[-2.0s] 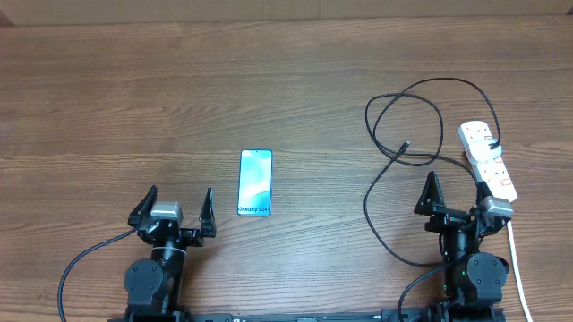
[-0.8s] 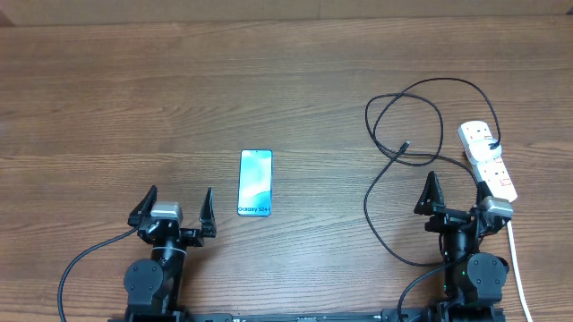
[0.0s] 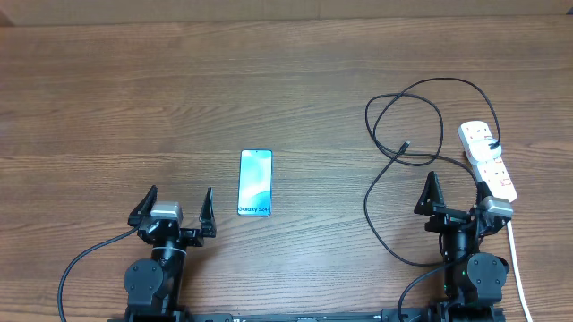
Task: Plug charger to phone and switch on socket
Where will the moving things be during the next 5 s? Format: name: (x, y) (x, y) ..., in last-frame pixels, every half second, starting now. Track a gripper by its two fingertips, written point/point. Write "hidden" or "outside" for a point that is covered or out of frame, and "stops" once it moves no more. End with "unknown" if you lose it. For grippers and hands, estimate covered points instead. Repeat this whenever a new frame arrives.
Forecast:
robot's left gripper: (157, 187)/(206, 190) (157, 187)/(206, 190) (157, 187)/(206, 190) (157, 187)/(206, 190) (171, 186)/(217, 194) (173, 190)/(221, 201) (183, 160)/(229, 166) (237, 155)/(282, 163) (242, 170)/(284, 177) (235, 170)/(278, 172) (232, 169)/(275, 172)

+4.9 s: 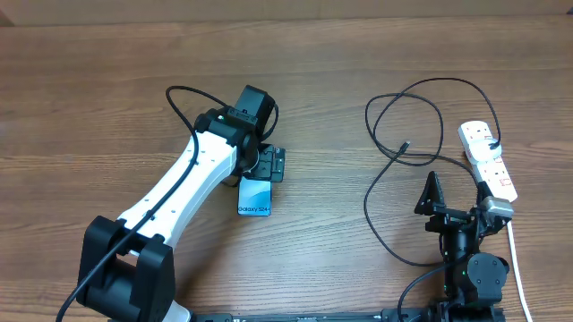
robot's left gripper: (233, 169)/(275, 172) (231, 169)/(274, 172) (230, 171)/(273, 170) (230, 176)/(272, 174) (232, 182)/(272, 181) (238, 185)/(272, 185) (243, 185)/(269, 185) (243, 184)/(270, 184) (244, 188)/(270, 188) (245, 181)/(271, 181) (244, 175)/(272, 175)

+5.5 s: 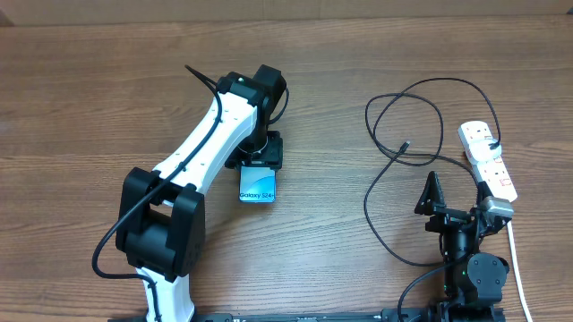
blue-screen Galaxy phone: (258, 167) (259, 172) (261, 176) (263, 180) (265, 184) (267, 187) (269, 182) (265, 170) (258, 168) (253, 165) (253, 161)
robot's left gripper: (244, 168)/(273, 168) (247, 175)/(276, 175) (249, 181)/(278, 180) (254, 196)/(283, 190) (252, 196)/(278, 182) (256, 193)/(281, 178) (259, 192)/(283, 176) (254, 175)/(278, 163) (240, 175)/(266, 166) (241, 171)/(267, 162) (242, 167)/(268, 157)
robot's right gripper: (433, 174)/(479, 183) (433, 174)/(479, 183) (433, 174)/(479, 183) (433, 174)/(479, 183) (433, 174)/(479, 183) (433, 174)/(479, 183) (433, 174)/(479, 183) (433, 174)/(479, 183) (433, 174)/(479, 183) (433, 174)/(479, 183) (425, 174)/(467, 180)

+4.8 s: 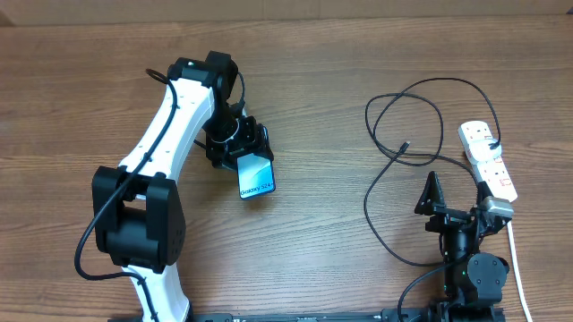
blue-screen Galaxy phone: (253, 163) (254, 160) (254, 161) (254, 161) (255, 158) (256, 154) (253, 151) (254, 151) (258, 151) (269, 149) (276, 150)
robot's left gripper: (242, 168)/(267, 159) (243, 166)/(268, 156) (242, 167)/(268, 157) (242, 167)/(268, 156) (243, 165)/(268, 155) (245, 158)/(270, 146) (241, 157)/(265, 143) (244, 157)/(268, 143) (246, 157)/(270, 142) (259, 157)/(281, 140) (269, 157)/(291, 139)
robot's right gripper: (433, 174)/(479, 183) (382, 196)/(401, 189) (377, 203)/(393, 208) (378, 198)/(404, 222) (362, 190)/(387, 217) (338, 213)/(372, 230) (319, 216)/(357, 235) (312, 199)/(347, 221) (284, 185)/(317, 199) (269, 170)/(299, 186) (274, 159)/(298, 172)

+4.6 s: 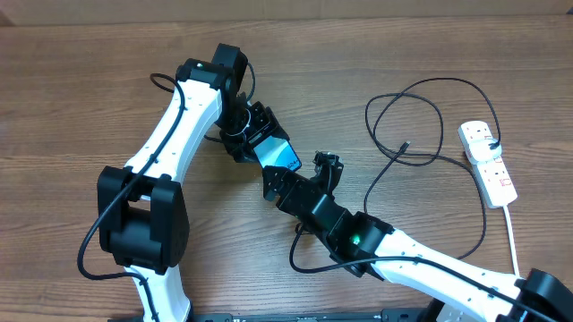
blue-screen Galaxy phone: (272, 148) (277, 150) (279, 151) (279, 151) (280, 150) (280, 149) (278, 149) (275, 149) (278, 154) (263, 171) (268, 181)
robot's left gripper: (262, 157)/(284, 139) (270, 157)/(291, 139) (270, 159)/(292, 142) (270, 159)/(292, 141) (271, 157)/(292, 140) (270, 157)/(292, 139) (269, 157)/(293, 138) (263, 156)/(296, 130) (190, 121)/(222, 95) (131, 133)/(179, 112) (145, 143)/(191, 125)
robot's right gripper: (269, 170)/(299, 185) (275, 158)/(297, 171) (288, 150)/(302, 159) (281, 154)/(293, 162) (276, 159)/(283, 163) (276, 163)/(279, 164) (280, 164)/(280, 165) (277, 165)/(277, 165) (284, 162)/(285, 162) (271, 182)/(271, 182) (275, 193)/(275, 193)

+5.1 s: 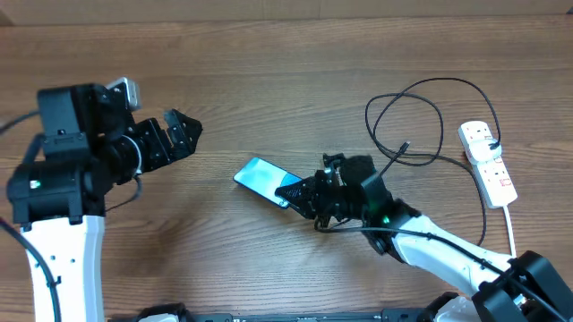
blue-screen Galaxy phone: (270, 182) (268, 171) (263, 164) (255, 162) (247, 167) (245, 165) (232, 161) (243, 170) (267, 167) (273, 166) (273, 166)
robot's left gripper: (154, 146)/(197, 128) (206, 165)/(230, 139) (232, 171)/(247, 149) (240, 176)/(248, 154) (241, 170)/(244, 157) (243, 161)/(243, 161) (224, 157)/(224, 157) (240, 163)/(240, 163) (269, 160)/(269, 160) stops
robot's right gripper: (278, 193)/(278, 193) (274, 183)/(274, 183) (270, 177)/(270, 177) (261, 173)/(261, 173) (255, 180)/(255, 180) (256, 177)/(256, 178) (260, 183)/(264, 197) (341, 159)/(364, 177) (393, 146)/(410, 158) (390, 154)/(404, 163) (391, 156)/(400, 161)

